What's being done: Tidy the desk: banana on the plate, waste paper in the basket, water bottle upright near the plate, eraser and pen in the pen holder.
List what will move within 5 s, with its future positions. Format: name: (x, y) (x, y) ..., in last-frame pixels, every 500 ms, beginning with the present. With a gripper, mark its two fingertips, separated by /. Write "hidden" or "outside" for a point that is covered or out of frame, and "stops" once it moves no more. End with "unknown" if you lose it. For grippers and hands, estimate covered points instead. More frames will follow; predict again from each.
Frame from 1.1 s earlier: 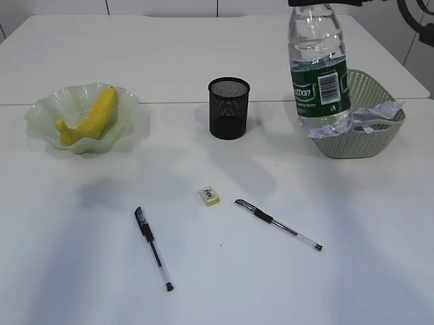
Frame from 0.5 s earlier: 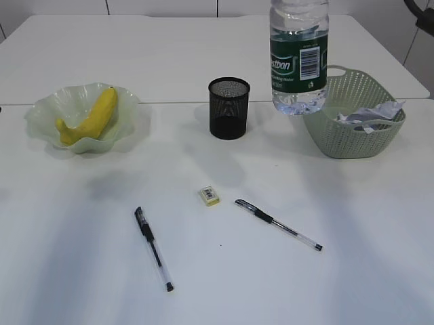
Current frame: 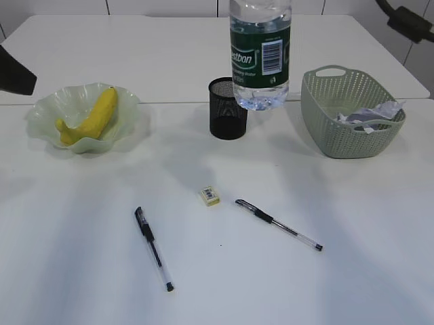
clear water bottle with green label: (260, 39) (254, 26) (220, 22) (185, 18) (154, 18) (126, 25) (116, 30) (124, 33) (124, 34) (128, 46) (123, 44)
robot's left gripper: outside/(32, 83) (30, 42)/(57, 46) (72, 22)/(89, 30) (78, 7)/(92, 15) outside/(91, 4) outside/(98, 2) (109, 2)/(123, 9) (125, 7)/(140, 13) (126, 7)/(138, 13) (133, 24)/(145, 33) (126, 21)/(139, 31)

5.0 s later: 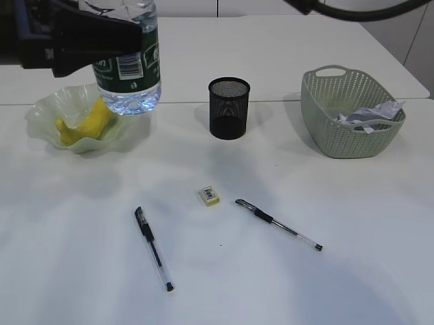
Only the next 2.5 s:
clear water bottle with green label: (123, 44) (106, 37) (68, 46) (61, 60) (60, 74) (58, 76)
robot's left gripper: (126, 21)/(139, 31) (105, 19)/(124, 28) (66, 33)/(90, 43) (58, 36)/(83, 47) (56, 72)/(80, 82) (53, 81)/(78, 91)

